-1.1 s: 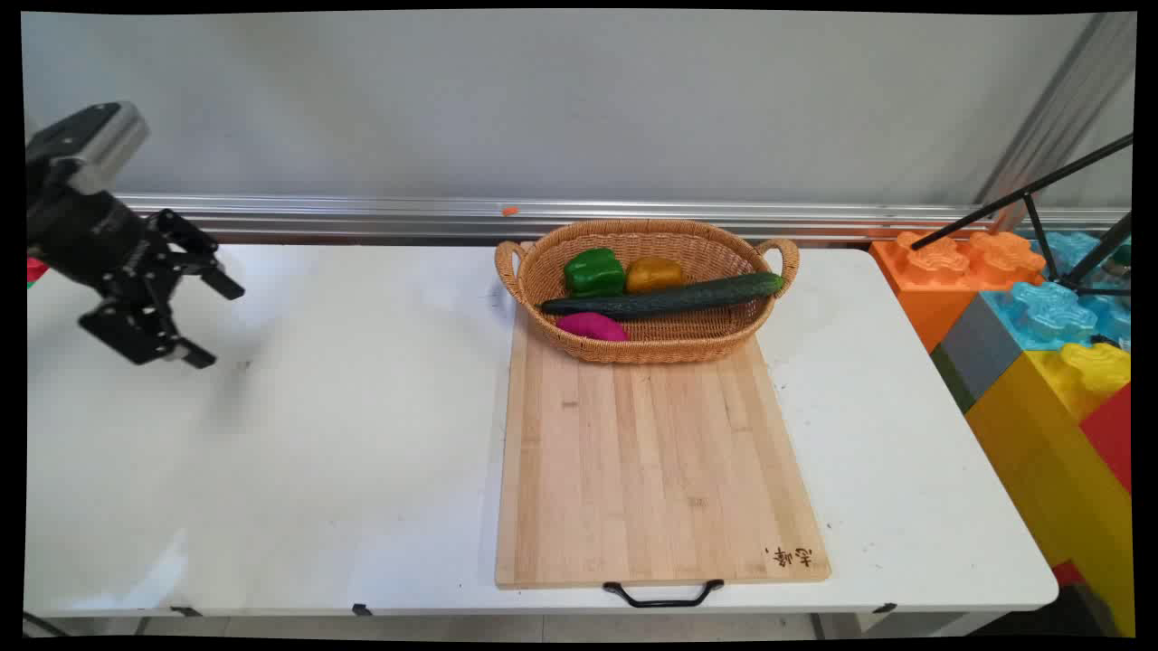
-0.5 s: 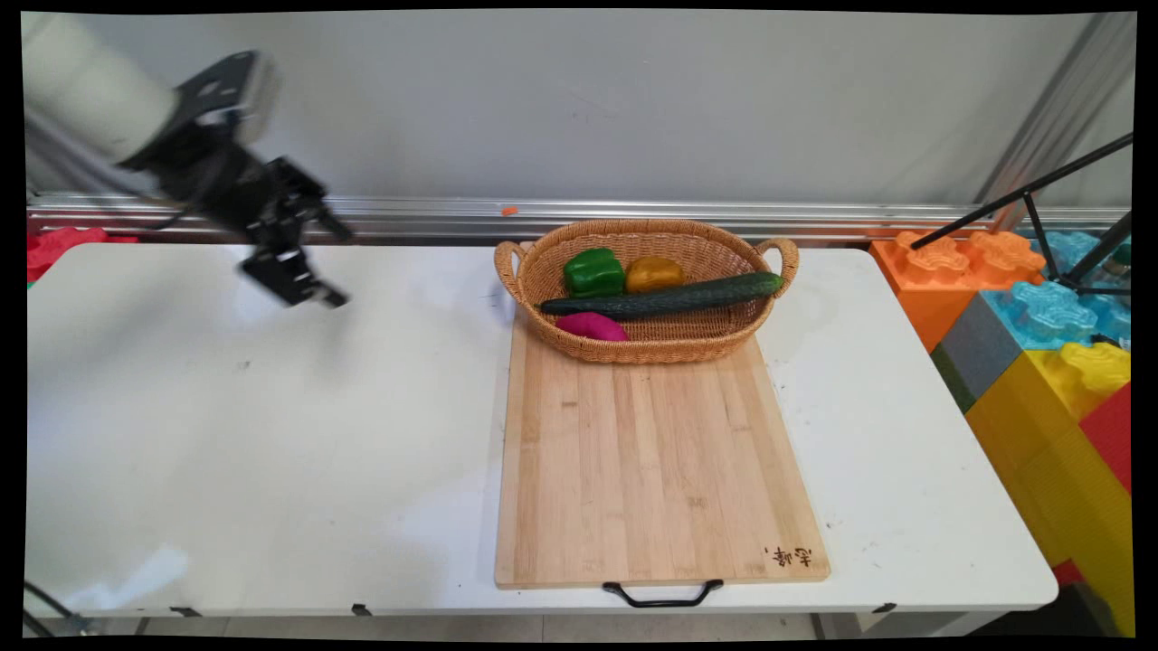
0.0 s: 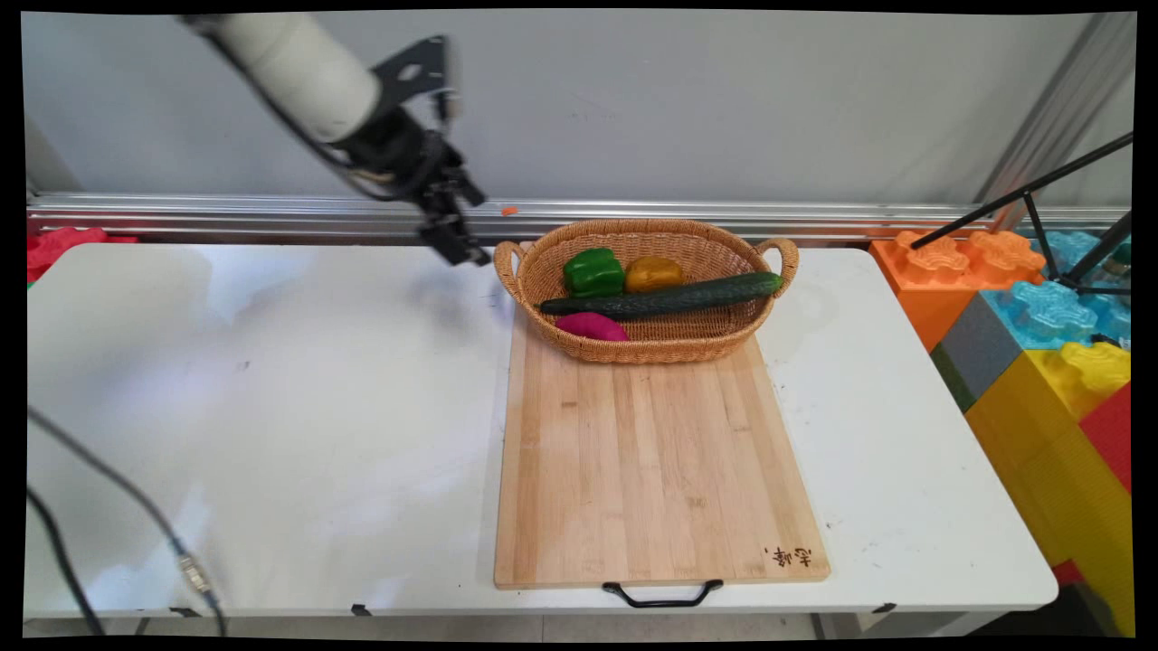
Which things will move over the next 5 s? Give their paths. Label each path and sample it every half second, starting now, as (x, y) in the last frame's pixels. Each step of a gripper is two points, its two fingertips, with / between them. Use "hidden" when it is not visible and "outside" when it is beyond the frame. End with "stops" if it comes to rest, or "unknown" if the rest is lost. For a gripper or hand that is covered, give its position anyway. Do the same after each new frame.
dark green cucumber: (664, 298) (664, 298) (664, 298) (664, 298) (664, 298) (661, 297) (660, 264) (673, 237) (678, 294) (664, 338) (647, 379)
black robot gripper: (485, 260)/(480, 201) (573, 289)/(569, 231) (630, 306)/(626, 251) (672, 318)/(666, 267) (703, 324)/(696, 283) (698, 312)/(694, 287) (695, 278)/(691, 255) (712, 255)/(706, 230) (718, 311)/(712, 284) (699, 357)/(696, 329) (676, 402)/(676, 373)

